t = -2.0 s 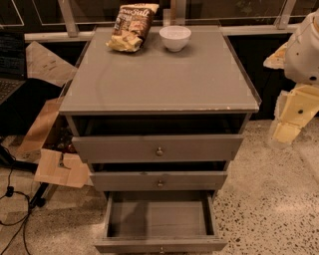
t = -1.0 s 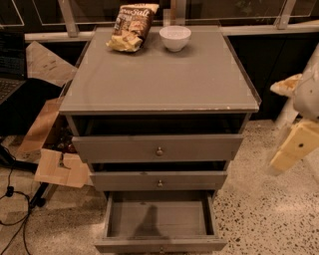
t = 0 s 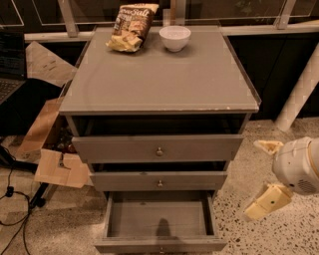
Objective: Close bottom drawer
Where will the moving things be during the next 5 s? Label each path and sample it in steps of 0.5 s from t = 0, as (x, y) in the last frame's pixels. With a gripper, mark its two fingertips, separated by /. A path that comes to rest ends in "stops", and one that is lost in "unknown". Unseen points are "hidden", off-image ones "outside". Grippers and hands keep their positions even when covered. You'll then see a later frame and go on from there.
robot gripper with yellow fingers: (255, 143)/(246, 218) (245, 157)/(239, 223) (240, 163)/(238, 218) (233, 177)/(233, 202) (232, 186)/(232, 192) (227, 193)/(227, 199) (220, 203)/(220, 208) (213, 210)/(213, 214) (210, 216)/(210, 220) (206, 223)/(206, 227) (201, 230)/(201, 233)

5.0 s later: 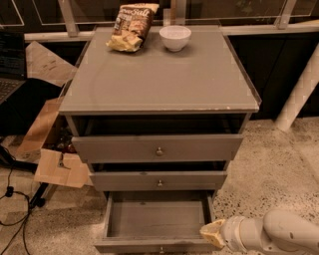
gray wooden drawer with knob: (160, 222) (160, 222) (160, 222) (160, 222) (160, 222) (160, 222) (160, 222) (160, 222) (160, 221) (160, 217) (160, 214)
robot gripper with yellow fingers: (201, 230)/(201, 233) (198, 236)/(198, 239) (196, 239)/(196, 243) (194, 245)/(195, 248) (194, 246)/(195, 250) (194, 246)/(194, 250) (191, 246)/(191, 250) (189, 246)/(190, 250) (188, 246)/(188, 250) (185, 239)/(186, 242) (179, 226)/(180, 229)

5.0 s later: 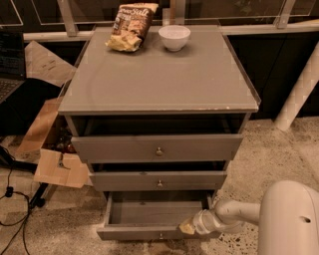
gray wooden drawer with knob: (160, 214) (160, 214) (160, 214) (160, 214) (160, 214) (160, 212) (160, 211) (160, 208) (160, 206) (160, 201) (160, 195)
robot gripper with yellow fingers: (179, 226)/(180, 229) (178, 222)/(179, 224) (181, 227)/(181, 230) (185, 236)/(186, 239) (184, 238)/(185, 241) (182, 234)/(183, 237) (180, 232)/(181, 235) (182, 230)/(183, 233) (183, 228)/(184, 231) (183, 217)/(184, 220) (180, 203)/(181, 206)

